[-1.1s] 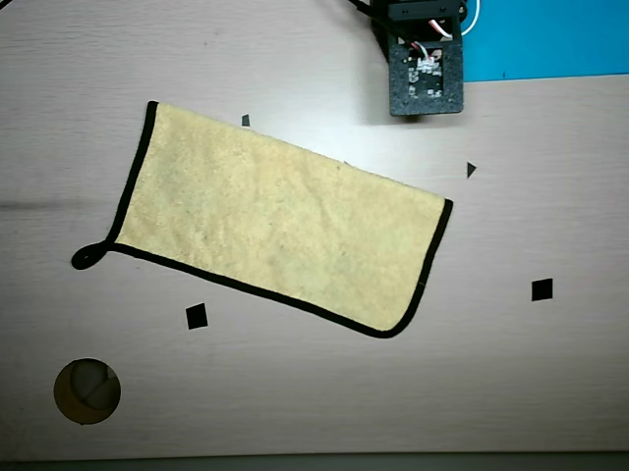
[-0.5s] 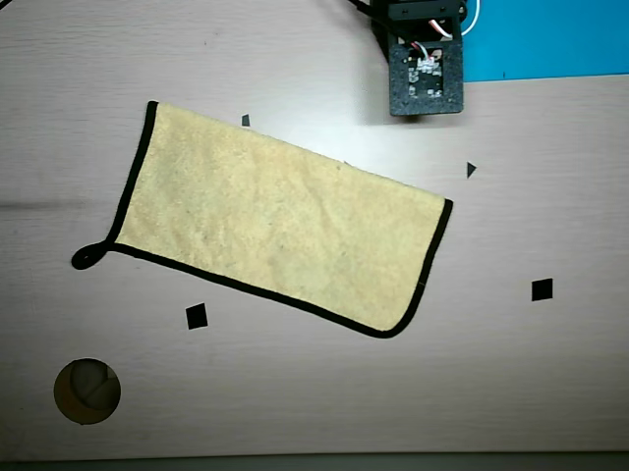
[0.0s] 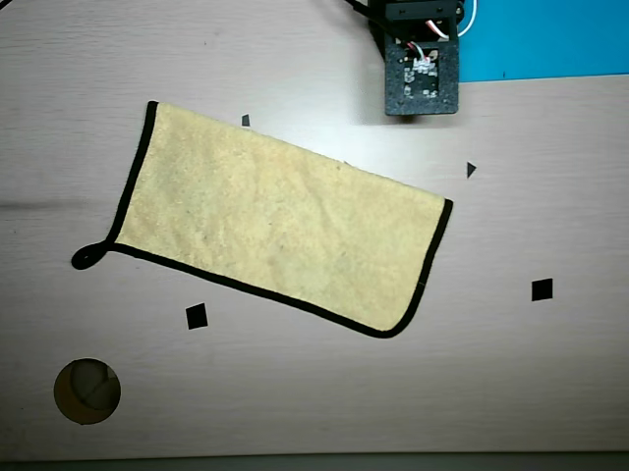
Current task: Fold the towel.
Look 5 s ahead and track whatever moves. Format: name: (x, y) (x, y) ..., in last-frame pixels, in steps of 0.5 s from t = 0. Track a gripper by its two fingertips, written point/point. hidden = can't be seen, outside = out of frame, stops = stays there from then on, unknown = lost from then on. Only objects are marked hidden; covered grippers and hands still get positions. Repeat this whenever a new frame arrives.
yellow towel with black trim: (276, 222) (276, 222) (276, 222) (276, 222) (276, 222) (276, 224) (280, 229) (302, 240) (323, 251) (339, 250) (354, 246)
gripper: (390, 54)/(390, 54) (374, 50)/(374, 50) (254, 89)/(248, 113) (198, 103)/(175, 131) (191, 124)/(168, 147) (199, 145)/(189, 158) (184, 158)/(184, 158) (210, 210)/(210, 210) (305, 232)/(305, 232) (365, 207)/(365, 207) (368, 210)/(368, 210)

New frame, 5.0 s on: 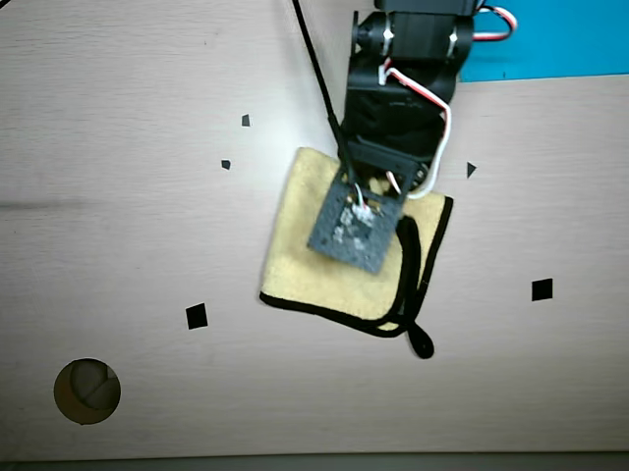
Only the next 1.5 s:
gripper: (368, 210)/(368, 210) (395, 235)/(395, 235) (385, 200)/(431, 215) (386, 184)/(430, 210)

